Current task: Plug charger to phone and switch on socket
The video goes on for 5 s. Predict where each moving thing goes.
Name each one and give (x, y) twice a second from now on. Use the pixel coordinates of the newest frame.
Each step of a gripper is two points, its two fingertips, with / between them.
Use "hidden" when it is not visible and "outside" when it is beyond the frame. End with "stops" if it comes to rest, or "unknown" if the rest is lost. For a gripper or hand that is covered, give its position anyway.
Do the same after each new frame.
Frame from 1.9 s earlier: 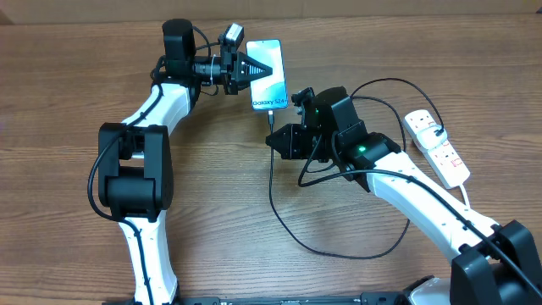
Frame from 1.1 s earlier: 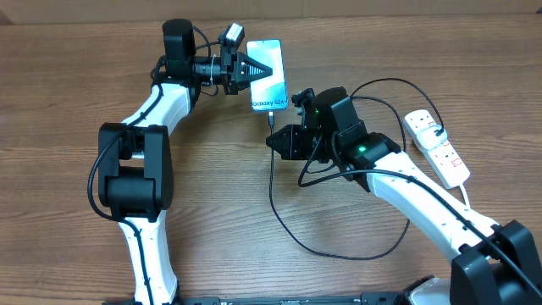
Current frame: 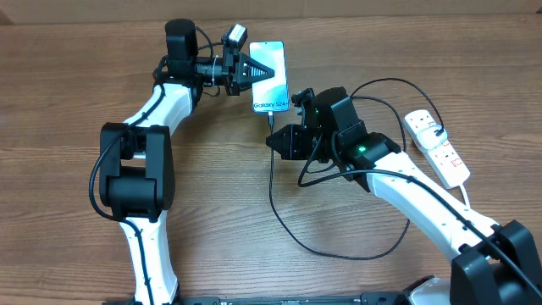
blue-screen Galaxy smartphone: (268, 76) (268, 76) (268, 76) (268, 74) (267, 73) (267, 72) (266, 72) (264, 69) (263, 67) (268, 67) (286, 81)
black charger cable plug: (271, 119) (271, 119) (271, 119) (272, 116) (272, 114) (273, 113) (272, 113) (270, 111) (270, 110) (273, 111) (288, 124)
robot's left gripper: (274, 74)/(274, 73) (273, 74)/(273, 73) (273, 74)/(273, 73) (272, 73)/(272, 73) (272, 70)/(272, 69) (272, 69)/(272, 69) (272, 69)/(272, 69) (269, 68)/(269, 68) (269, 63)/(269, 63) (276, 66)/(276, 66) (291, 74)/(291, 74)
robot's right gripper: (270, 140)/(270, 140) (270, 140)/(270, 140) (270, 139)/(270, 139) (267, 130)/(282, 130) (251, 147)/(288, 140) (267, 124)/(292, 119) (268, 125)/(275, 123) (270, 119)/(270, 119) (269, 113)/(269, 113) (273, 118)/(274, 118) (265, 129)/(299, 120)

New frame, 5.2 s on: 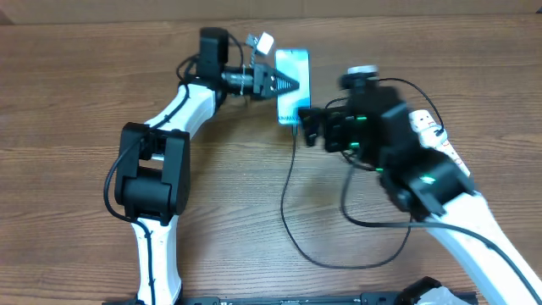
blue-screen Galaxy smartphone: (293, 86) (269, 146) (252, 155) (246, 159) stops
black charger cable plug: (295, 130) (265, 183) (248, 192) stops
robot's left gripper: (299, 86)/(299, 86) (267, 149)/(267, 149) (255, 154)/(255, 154) (244, 162)/(251, 160) (240, 161)/(250, 158) (231, 160)/(256, 152) (221, 157)/(254, 149) (157, 76)/(205, 70) (104, 139)/(163, 118) (79, 160)/(132, 125) (92, 152)/(144, 120)
robot's right gripper: (304, 110)/(349, 104) (326, 102)/(370, 104) (319, 105)/(362, 106) (317, 102)/(360, 104) (309, 99)/(350, 99) (307, 89)/(348, 88) (314, 86)/(348, 86) (418, 124)/(419, 125) (465, 146)/(465, 146) (458, 156)/(458, 156) (452, 148)/(452, 148)

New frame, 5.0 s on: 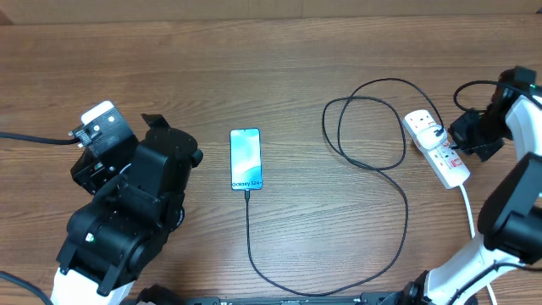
robot's left gripper: (92, 152)/(144, 120) (93, 150)/(145, 117) (93, 150)/(145, 117) (93, 150)/(145, 117) (92, 153)/(144, 121) (93, 152)/(145, 119) (119, 151)/(170, 124) (143, 152)/(193, 130) stops
robot's right gripper: (452, 148)/(452, 148) (452, 142)/(452, 143) (445, 145)/(445, 145) (448, 142)/(448, 142) (444, 144)/(444, 144) (459, 133)/(459, 133) (499, 103)/(536, 130) (507, 149)/outside (529, 198)/outside (470, 150)/(515, 165) (437, 158)/(476, 168)

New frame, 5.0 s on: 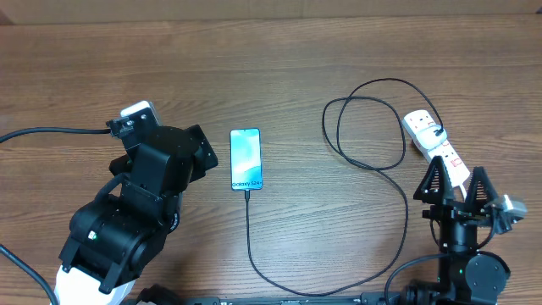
robot's left gripper: (145, 153)/(194, 131) (144, 153)/(194, 131) (145, 153)/(194, 131) (145, 153)/(194, 131) (145, 153)/(194, 131) (145, 153)/(194, 131) (138, 157)/(189, 135) (133, 163)/(177, 140) (132, 182)/(169, 165) (116, 191)/(155, 174) (114, 189)/(158, 176)
robot's right gripper: (438, 158)/(477, 168) (427, 161)/(464, 173) (422, 164)/(460, 176) (405, 167)/(448, 171) stops

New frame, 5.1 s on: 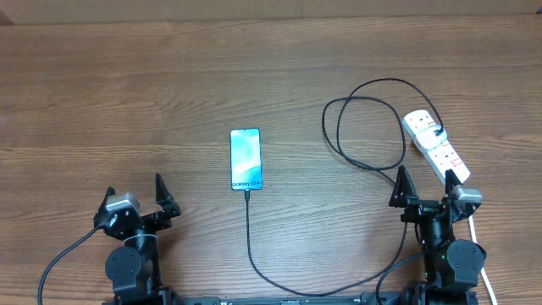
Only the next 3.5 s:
robot's left gripper: (114, 189)/(158, 176) (129, 184)/(173, 176) (138, 180)/(183, 178) stops

